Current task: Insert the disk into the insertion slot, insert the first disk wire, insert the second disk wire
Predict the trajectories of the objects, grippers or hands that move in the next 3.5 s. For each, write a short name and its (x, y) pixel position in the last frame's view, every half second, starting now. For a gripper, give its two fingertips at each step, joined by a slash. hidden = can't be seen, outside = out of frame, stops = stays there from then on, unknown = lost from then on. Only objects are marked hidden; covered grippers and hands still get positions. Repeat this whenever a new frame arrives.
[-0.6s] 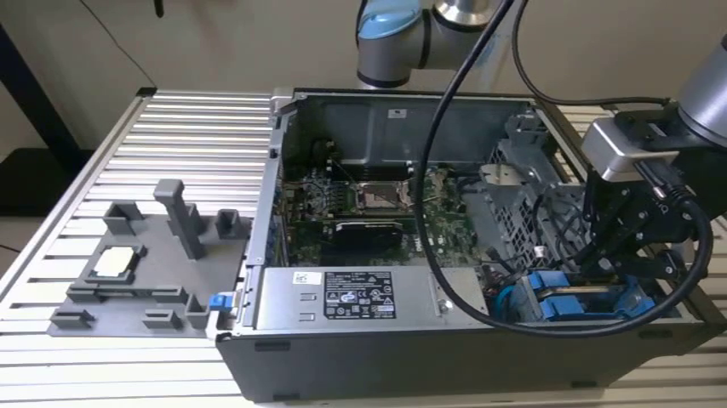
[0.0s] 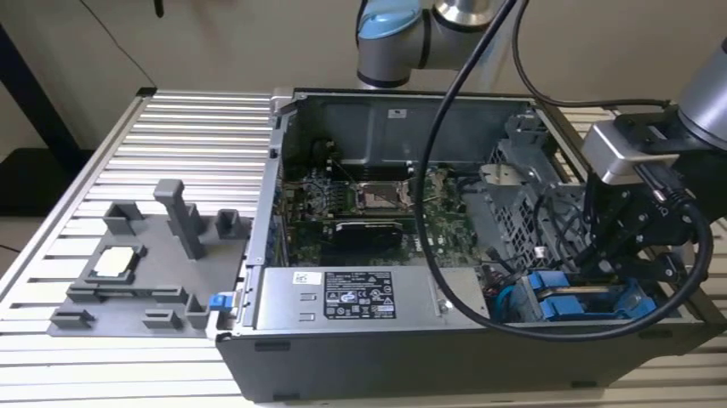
gripper: (587, 263)/(590, 269) (586, 266)/(589, 271) (586, 267)/(589, 272) (585, 264)/(590, 274) (589, 257)/(596, 269) (595, 250)/(603, 262) (601, 242)/(610, 254) (602, 241)/(611, 253)

